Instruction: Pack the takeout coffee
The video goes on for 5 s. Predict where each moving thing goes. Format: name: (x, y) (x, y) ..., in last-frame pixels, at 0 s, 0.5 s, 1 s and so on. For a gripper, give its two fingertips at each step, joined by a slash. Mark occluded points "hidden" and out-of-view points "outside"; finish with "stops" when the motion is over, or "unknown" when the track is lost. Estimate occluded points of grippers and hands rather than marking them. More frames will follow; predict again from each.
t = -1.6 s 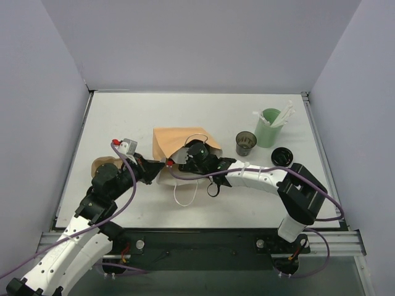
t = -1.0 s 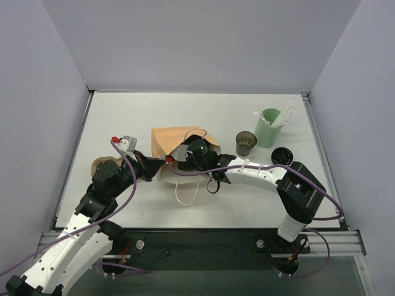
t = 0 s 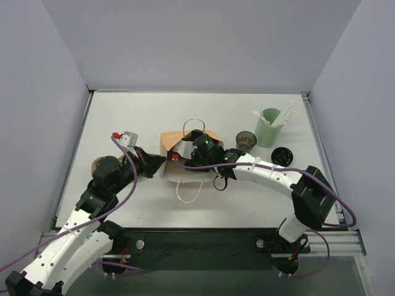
robot's left gripper: (165, 157)/(165, 157) (165, 155)/(165, 155) (166, 154)/(166, 154) (167, 152)/(167, 152) (167, 151)/(167, 151) (166, 148)/(166, 148) (165, 149)/(165, 149) (165, 150)/(165, 150) (165, 151)/(165, 151) (165, 152)/(165, 152) (162, 147)/(169, 147)

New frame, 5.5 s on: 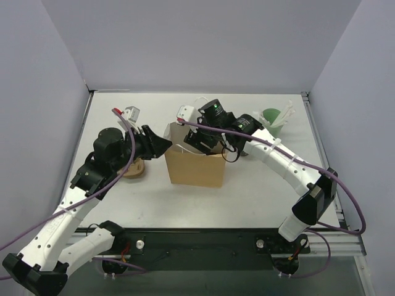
white wrapped straw: (280, 118) (280, 118) (280, 118) (280, 118) hidden hidden hidden hidden hidden (265, 114) (240, 110)
robot's left gripper: (163, 142)/(171, 142) (151, 130)/(169, 132) (139, 136)/(160, 142) (132, 136)/(155, 143) (133, 136)/(155, 143) (135, 135)/(158, 142) (137, 133)/(159, 141) (138, 133)/(160, 141) (133, 129)/(156, 135) (126, 129)/(150, 132) (123, 131)/(147, 137)
robot's right gripper: (198, 145)/(204, 131) (195, 133)/(204, 121) (234, 101)/(250, 95) (277, 116)/(285, 118) (269, 121)/(276, 123) (266, 123)/(271, 125) (263, 123)/(267, 125) (264, 121)/(264, 121) (265, 122)/(265, 122) (269, 111)/(269, 111) (254, 121)/(254, 121)

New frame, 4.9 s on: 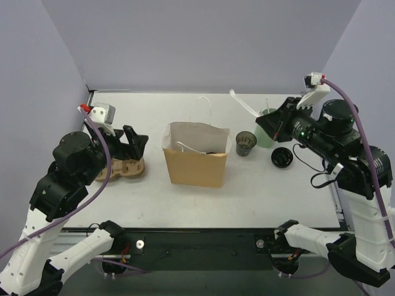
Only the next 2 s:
white wrapped straw: (246, 105) (217, 125) hidden hidden hidden
robot's left gripper: (123, 131)/(147, 136) (120, 132)/(145, 139) (114, 133)/(140, 140) (115, 130)/(142, 138) (116, 124)/(141, 131)
robot's right gripper: (258, 118)/(258, 118) (227, 137)/(227, 137) (190, 134)/(196, 134) (198, 127)/(221, 127) (235, 134)/(259, 135)

